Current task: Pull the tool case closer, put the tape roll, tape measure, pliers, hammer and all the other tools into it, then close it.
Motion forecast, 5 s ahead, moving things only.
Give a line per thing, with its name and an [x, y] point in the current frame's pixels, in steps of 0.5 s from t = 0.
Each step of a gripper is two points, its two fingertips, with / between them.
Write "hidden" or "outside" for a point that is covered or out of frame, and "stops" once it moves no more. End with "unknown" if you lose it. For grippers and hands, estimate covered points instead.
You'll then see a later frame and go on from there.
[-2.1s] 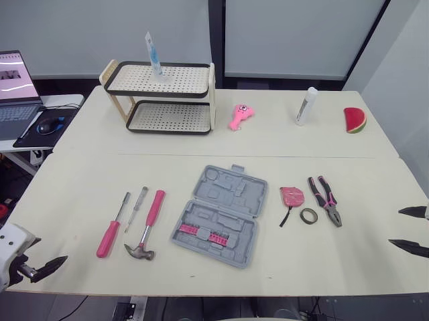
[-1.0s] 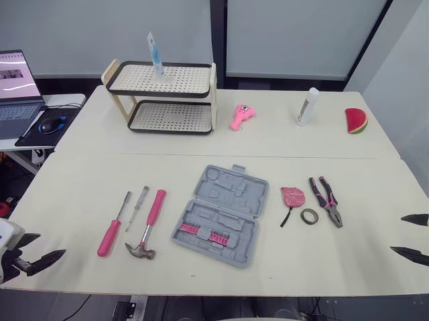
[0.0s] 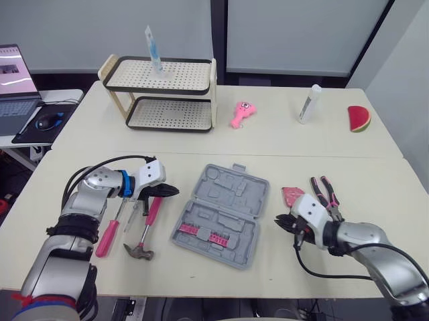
grey tool case: [221, 217] [221, 217] [221, 218] [221, 219] [225, 234] [228, 245] [230, 252] [230, 257] stops
left gripper: [178, 190]/[179, 193] [183, 194]/[184, 197] [188, 199]/[189, 201] [193, 203]/[194, 205] [193, 223]/[194, 225] [193, 236]/[194, 238] [196, 240]/[197, 242] [195, 246]/[196, 248] [194, 249]/[195, 251] [189, 248]/[190, 251] [154, 207]/[156, 210]
right gripper: [276, 217]/[274, 221] [269, 217]/[267, 220] [262, 218]/[261, 220] [255, 218]/[254, 219] [259, 228]/[257, 230] [262, 238]/[261, 240] [266, 245]/[265, 247] [267, 251]/[265, 253] [266, 254]/[265, 256] [277, 248]/[275, 251] [316, 231]/[314, 233]

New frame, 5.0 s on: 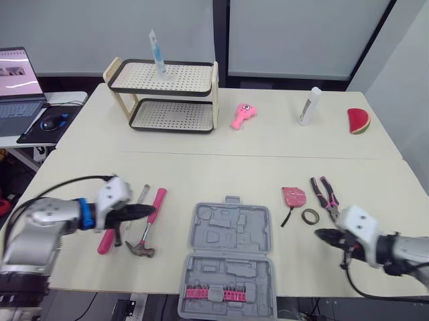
black tape roll: [310, 216] [310, 216] [310, 216] [313, 217] [313, 217] [313, 217] [314, 217] [277, 215] [240, 213] [204, 211] [203, 211]
left gripper: [154, 207]/[156, 210] [75, 243]/[88, 254] [77, 247]/[99, 262] [125, 219]/[138, 248] [191, 206]/[192, 245] [190, 213]/[188, 252] [195, 207]/[194, 248] [184, 208]/[184, 248] [173, 209]/[173, 247] [162, 210]/[163, 247] [162, 210]/[163, 247]
right gripper: [316, 231]/[314, 233] [375, 222]/[371, 227] [385, 234]/[367, 257] [347, 217]/[334, 246] [312, 213]/[305, 227] [309, 214]/[302, 225] [311, 217]/[308, 222] [275, 216]/[272, 220] [238, 214]/[236, 218] [202, 212]/[199, 217] [200, 213]/[198, 218]

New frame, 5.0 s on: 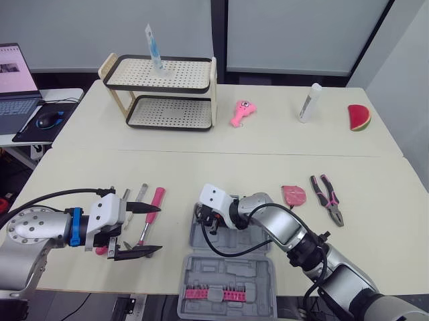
left gripper: [162, 210]/[163, 247] [161, 209]/[163, 245] [161, 208]/[163, 244] [160, 208]/[162, 244] [136, 213]/[144, 242] [78, 225]/[101, 239] [75, 240]/[102, 249] [99, 229]/[124, 245] [190, 205]/[194, 243] [198, 208]/[199, 249] [206, 212]/[204, 254]
right gripper: [200, 213]/[198, 218] [199, 213]/[196, 217] [200, 212]/[196, 217] [199, 209]/[197, 216] [232, 206]/[230, 213] [313, 205]/[310, 210] [381, 239]/[363, 252] [344, 215]/[322, 235] [297, 211]/[280, 213] [297, 212]/[286, 214] [297, 213]/[292, 214]

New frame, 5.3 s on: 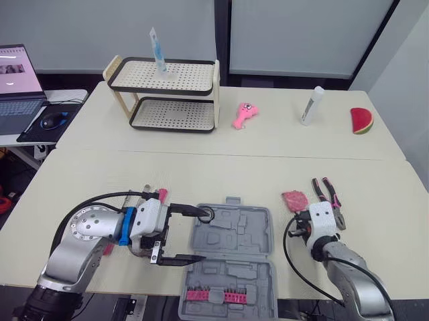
pink tape measure: [295, 201] [308, 243] [304, 270] [304, 274] [304, 275] [305, 275] [305, 274] [304, 273] [305, 259] [289, 242] [268, 224]
left gripper: [210, 215]/[206, 257] [223, 231]/[216, 279] [227, 242]/[217, 292] [228, 241]/[218, 290] [229, 243]/[219, 292] [231, 245]/[221, 295] [233, 248]/[222, 299] [235, 251]/[224, 303] [228, 235]/[221, 283] [222, 221]/[219, 263] [217, 208]/[217, 246]
right gripper: [298, 213]/[295, 215] [309, 261]/[306, 262] [306, 290]/[304, 291] [305, 294]/[302, 296] [310, 261]/[308, 286] [311, 243]/[311, 281] [307, 249]/[308, 284] [303, 255]/[304, 286] [304, 245]/[303, 273] [288, 230]/[286, 255] [267, 213]/[265, 236]

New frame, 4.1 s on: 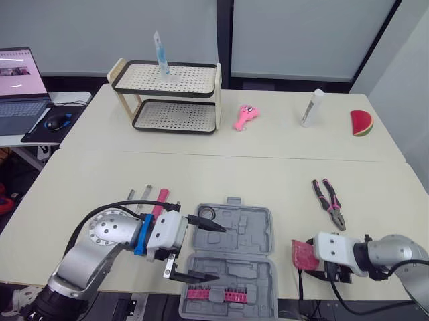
pink tape measure: [306, 256] [285, 238] [264, 221] [259, 221] stops
left gripper: [226, 231]/[220, 278] [221, 218]/[218, 260] [216, 205]/[217, 242] [218, 207]/[219, 245] [219, 211]/[218, 247] [214, 205]/[215, 241] [214, 204]/[216, 240] [214, 205]/[215, 241] [213, 205]/[214, 241] [158, 185]/[169, 211] [92, 231]/[114, 245]
right gripper: [305, 243]/[303, 270] [284, 226]/[282, 251] [263, 210]/[261, 233] [258, 210]/[255, 233] [255, 209]/[253, 235] [255, 209]/[252, 235] [248, 213]/[248, 223] [256, 212]/[255, 220] [258, 212]/[257, 221] [265, 197]/[264, 206] [366, 217]/[351, 227]

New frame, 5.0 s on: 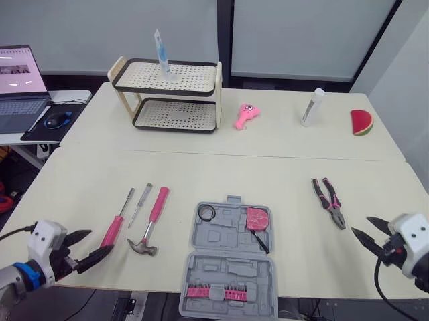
pink and black pliers: [330, 203] [330, 203] [330, 203] [330, 203] [330, 201] [329, 199] [290, 211] [234, 230] [220, 235] stops
left gripper: [92, 231]/[114, 245] [133, 221]/[148, 245] [175, 211]/[181, 245] [216, 201]/[215, 245] [208, 200]/[208, 242] [201, 200]/[201, 240] [186, 211]/[184, 252] [171, 227]/[165, 269] [172, 223]/[166, 265] [175, 221]/[170, 263] [176, 221]/[171, 262]
right gripper: [366, 217]/[351, 227] [359, 218]/[343, 224] [352, 220]/[335, 222] [345, 221]/[327, 219] [342, 216]/[330, 216] [340, 211]/[332, 214] [304, 217]/[300, 223] [255, 229]/[253, 238] [239, 233]/[236, 241] [236, 233]/[233, 240] [228, 230]/[226, 234]

